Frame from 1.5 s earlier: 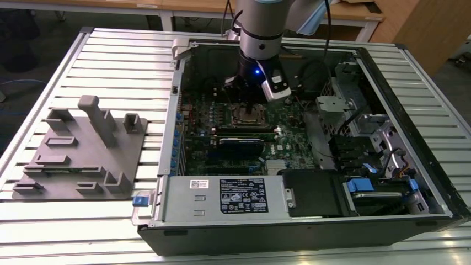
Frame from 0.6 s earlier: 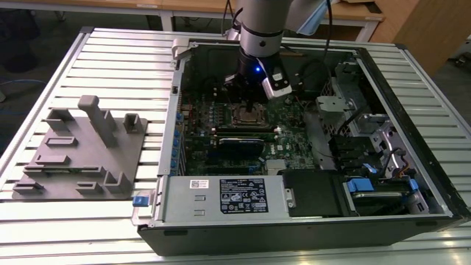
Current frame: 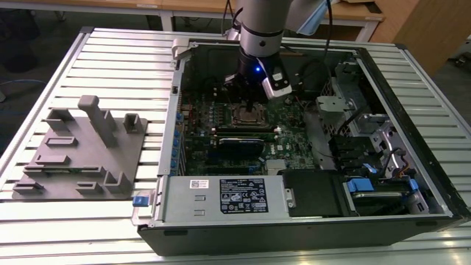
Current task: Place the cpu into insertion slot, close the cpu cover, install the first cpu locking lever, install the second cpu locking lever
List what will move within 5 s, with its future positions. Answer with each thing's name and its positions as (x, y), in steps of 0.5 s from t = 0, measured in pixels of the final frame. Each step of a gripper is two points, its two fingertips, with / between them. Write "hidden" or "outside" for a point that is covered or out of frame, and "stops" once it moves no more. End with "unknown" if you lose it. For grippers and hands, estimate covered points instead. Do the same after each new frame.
gripper: (248, 112)/(248, 112) (249, 112)/(249, 112) (249, 111)/(249, 111) (249, 109)/(249, 109) (250, 106)/(250, 106) (250, 105)/(250, 105) (250, 105)/(250, 105) (250, 105)/(249, 105) (245, 105)/(245, 105) (240, 105)/(240, 105) (236, 105)/(235, 105)

